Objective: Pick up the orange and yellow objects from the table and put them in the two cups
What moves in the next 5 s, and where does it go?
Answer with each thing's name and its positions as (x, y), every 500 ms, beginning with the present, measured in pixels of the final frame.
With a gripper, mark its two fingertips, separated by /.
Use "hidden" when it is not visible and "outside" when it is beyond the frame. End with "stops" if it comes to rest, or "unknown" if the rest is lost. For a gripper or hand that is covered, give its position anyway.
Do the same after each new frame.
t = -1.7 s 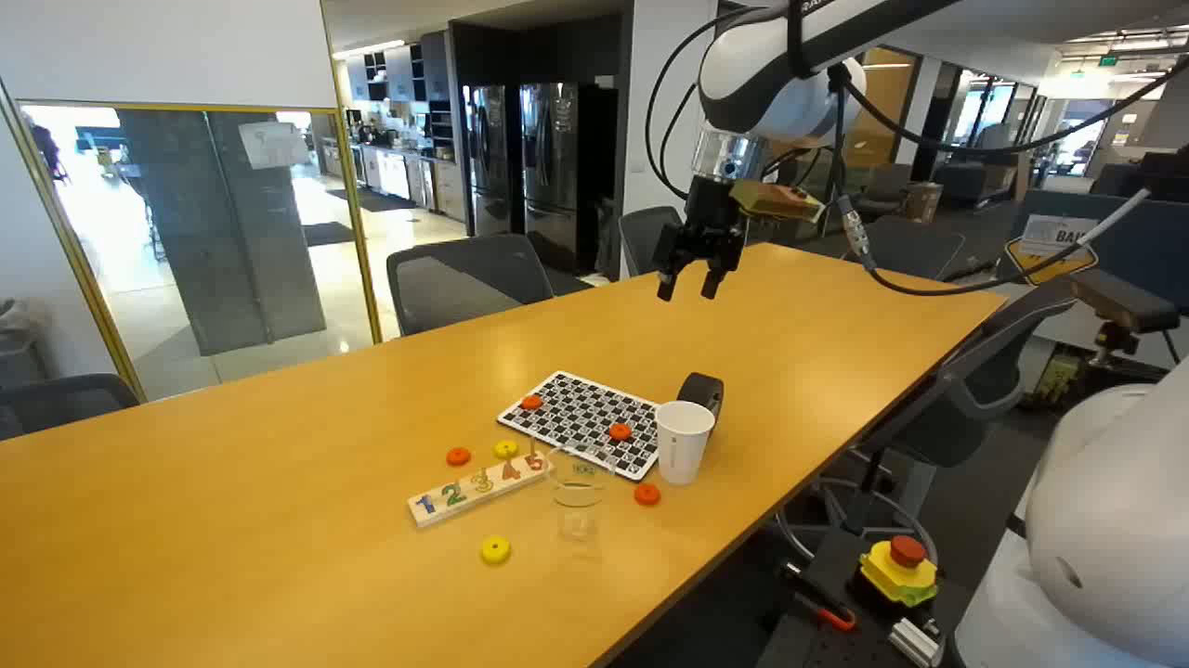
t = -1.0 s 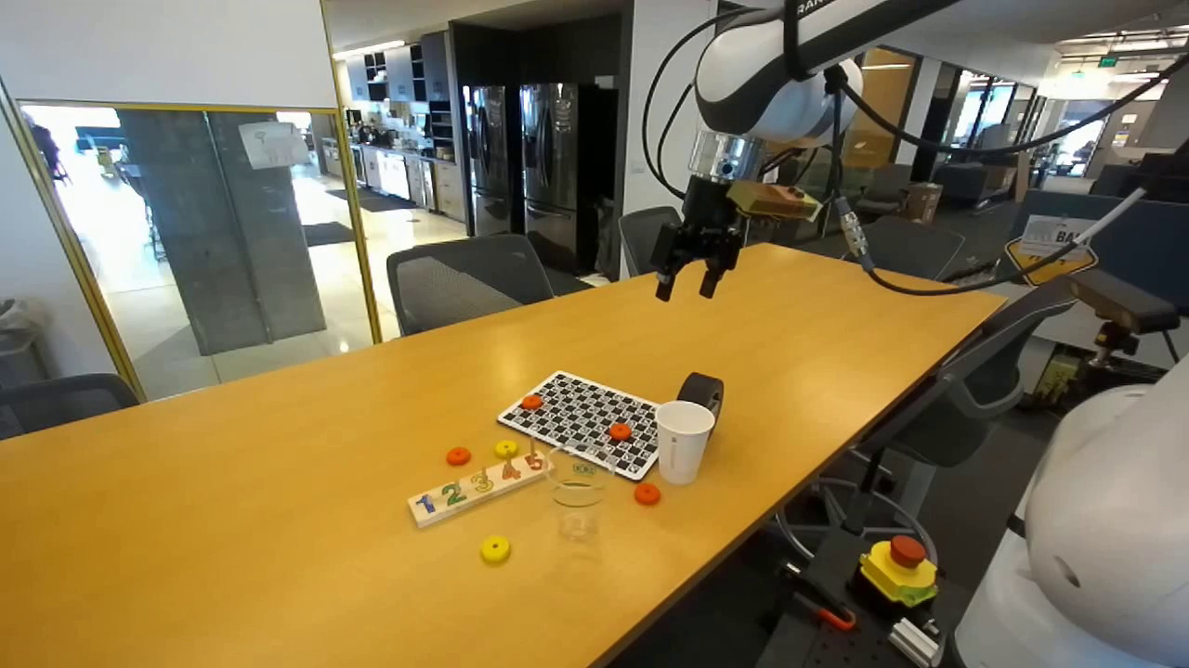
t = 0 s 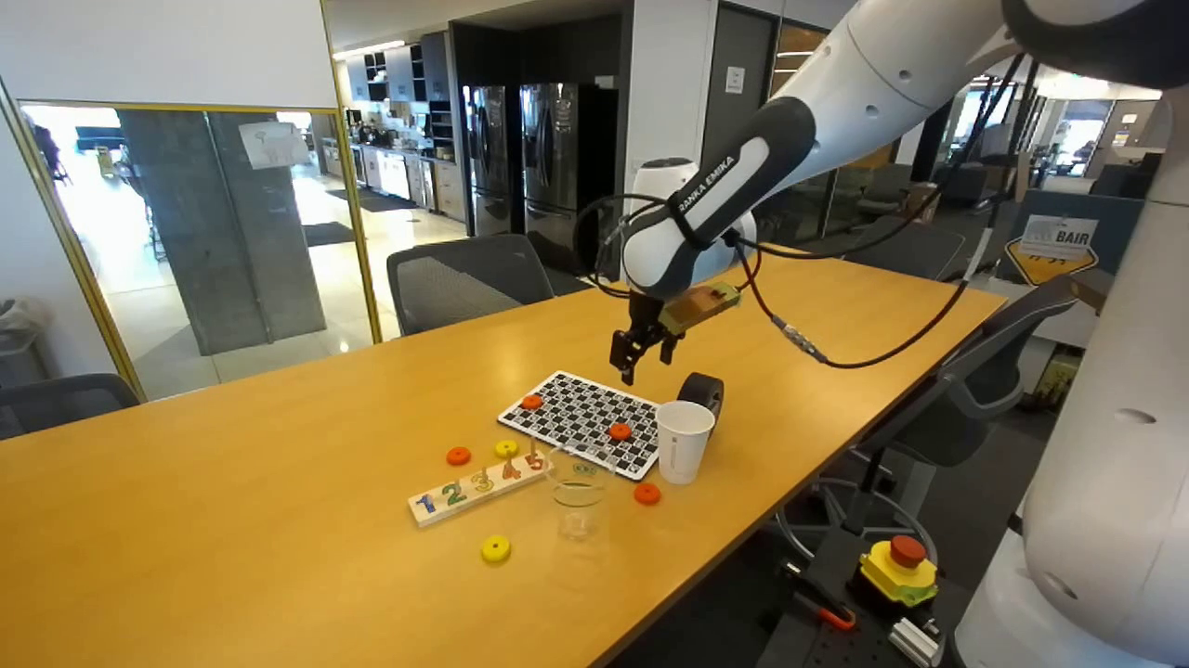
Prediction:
gripper: (664, 363)/(630, 383) (647, 382)/(617, 403) (639, 397)/(609, 419) (636, 407)/(607, 430) (639, 419)/(610, 442) stops

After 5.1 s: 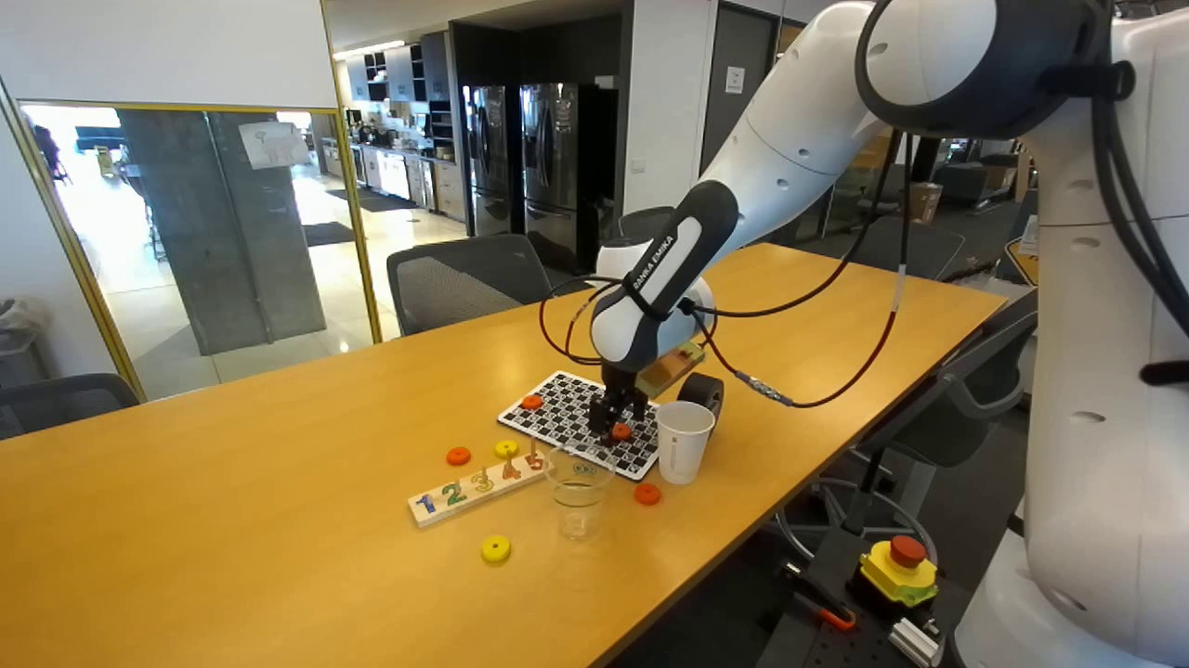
orange ring: (621, 430) (621, 430) (626, 415) (633, 398) (646, 393) (665, 398) (677, 408) (681, 415) hidden hidden hidden
gripper: (637, 421)/(608, 446) (630, 427)/(611, 444) (625, 429)/(611, 441) (627, 400)/(612, 410) (660, 383)/(644, 394) (681, 391)/(664, 403) (687, 405)/(668, 416) (693, 412)/(673, 422) (700, 402)/(667, 417) (680, 359)/(645, 388) (632, 370)/(612, 406)

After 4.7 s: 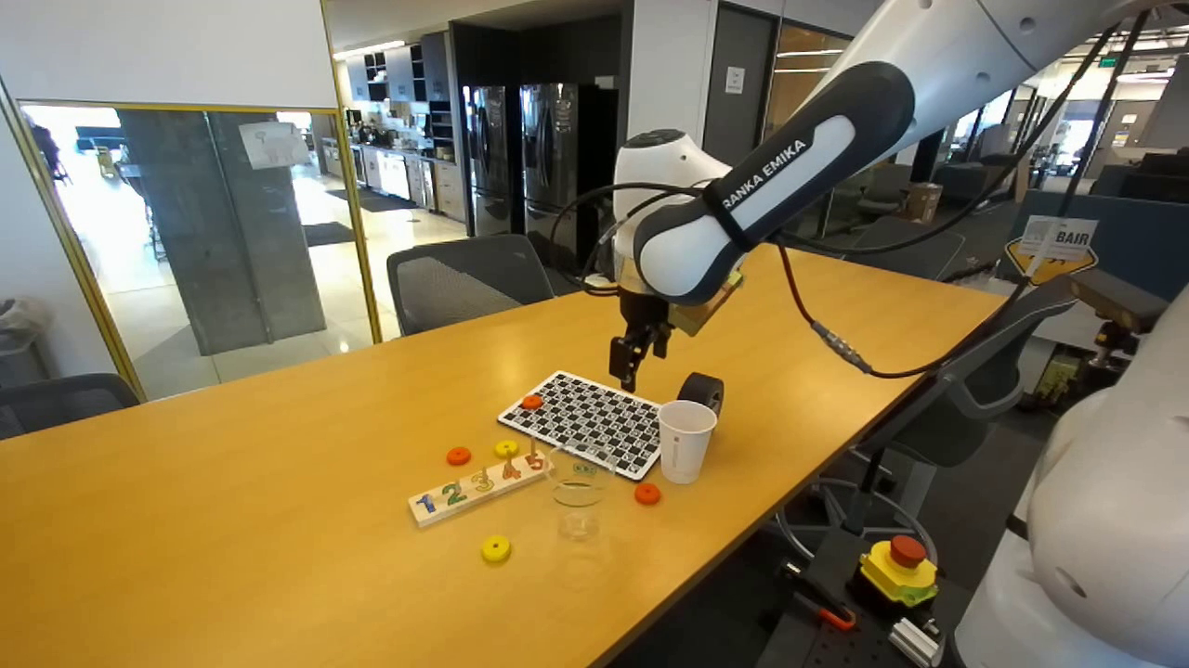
gripper: (657, 357)/(629, 389) (614, 393)/(602, 433) (606, 434)/(615, 477) (615, 437)/(631, 478) (624, 446)/(643, 486) (629, 455)/(647, 493) stops

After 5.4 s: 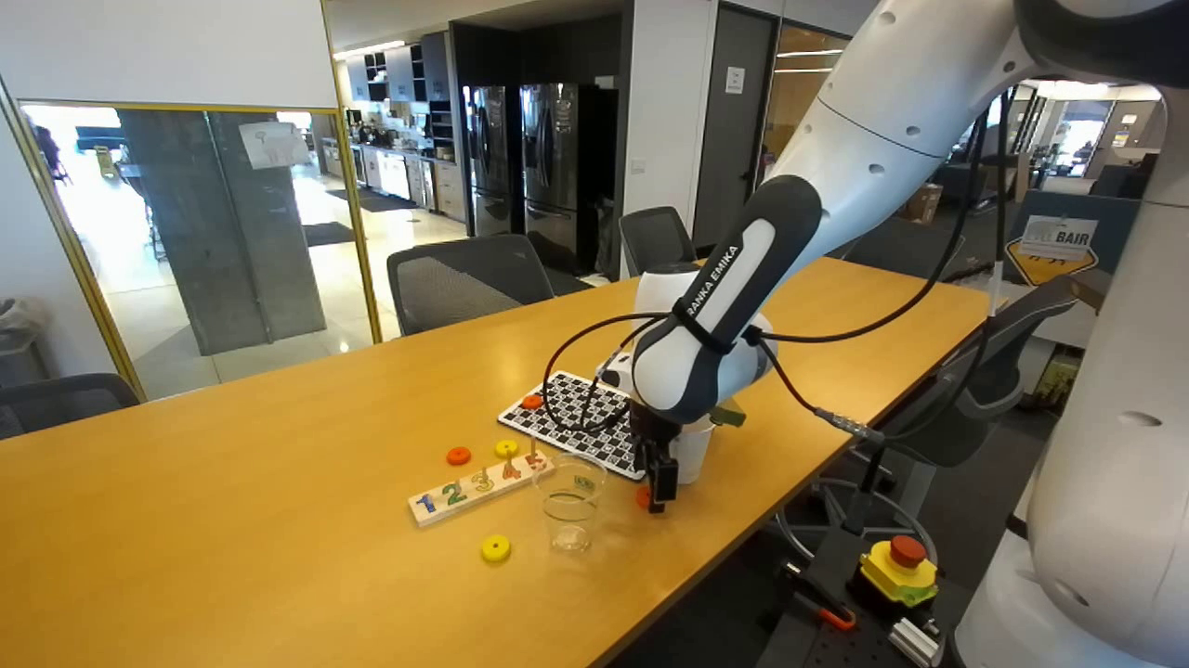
orange ring: (648, 495) (648, 495) (648, 495) (648, 495) (646, 485) (643, 468) (642, 444) (660, 412) (678, 410) hidden hidden
gripper: (639, 471)/(655, 510) (639, 474)/(652, 513) (641, 476)/(654, 515) (641, 478)/(654, 516) (643, 491)/(649, 509) (643, 486)/(648, 503) (639, 437)/(641, 454) (660, 404)/(659, 419) (679, 403)/(675, 418) (689, 396)/(677, 421) (659, 363)/(638, 395)

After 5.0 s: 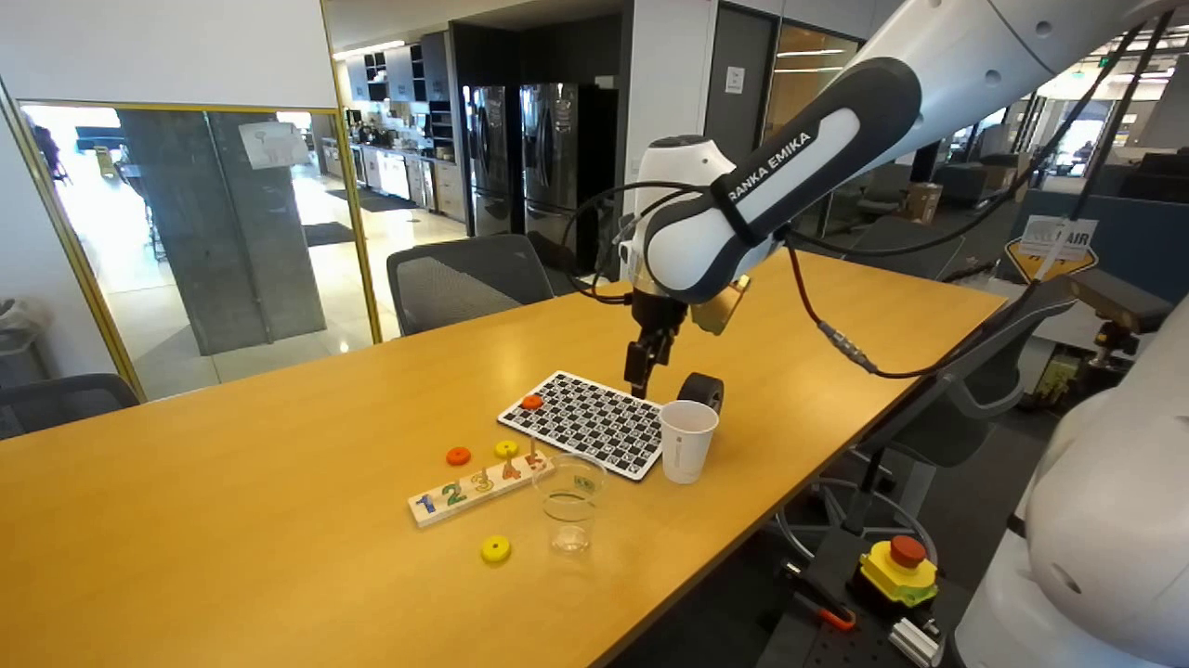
gripper: (659, 363)/(638, 395) (573, 365)/(555, 403) (517, 405)/(502, 445) (511, 444)/(498, 486) (503, 464)/(492, 509) (505, 487)/(494, 534) (505, 502)/(494, 551) (499, 517)/(487, 569) (498, 521)/(486, 574) (500, 525)/(488, 578) (493, 539)/(487, 566)

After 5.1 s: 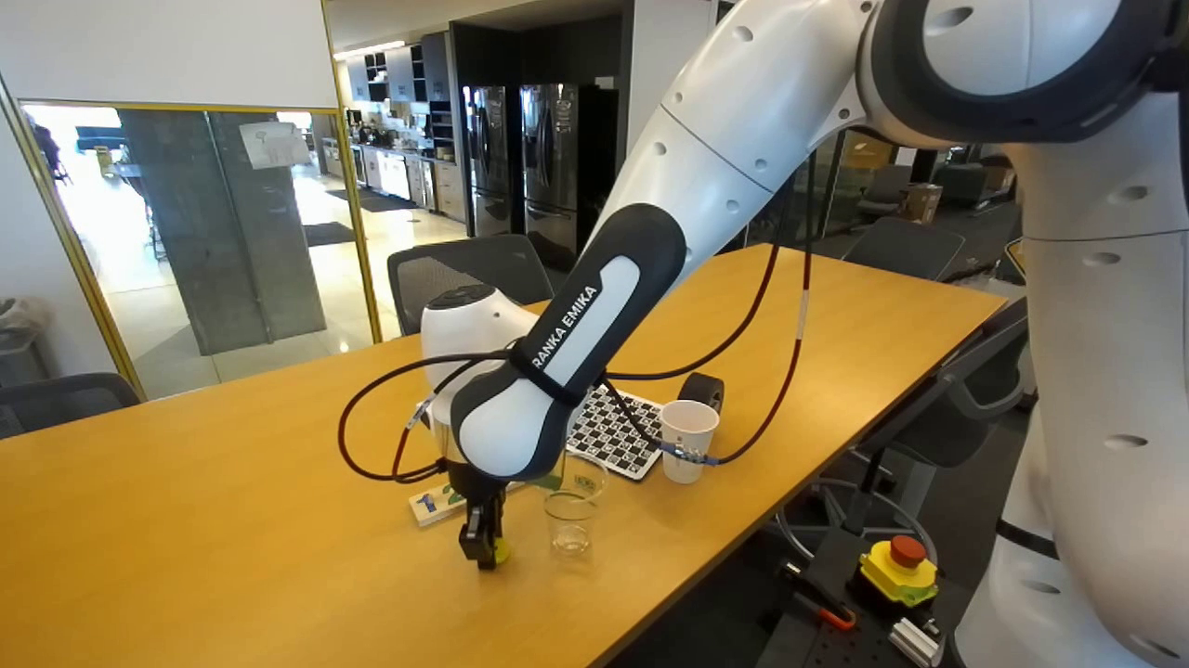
yellow ring: (496, 551) (494, 511) (513, 467) (533, 440) (553, 449) (564, 470) (576, 492) (574, 522) (566, 538) stops
gripper: (492, 540)/(487, 565) (495, 508)/(487, 530) (513, 436)/(499, 455) (540, 429)/(522, 447) (564, 436)/(544, 454) (579, 446)/(559, 463) (580, 450)/(557, 470) (585, 430)/(539, 466) (557, 379)/(509, 409) (512, 370)/(464, 395) (485, 399)/(440, 423)

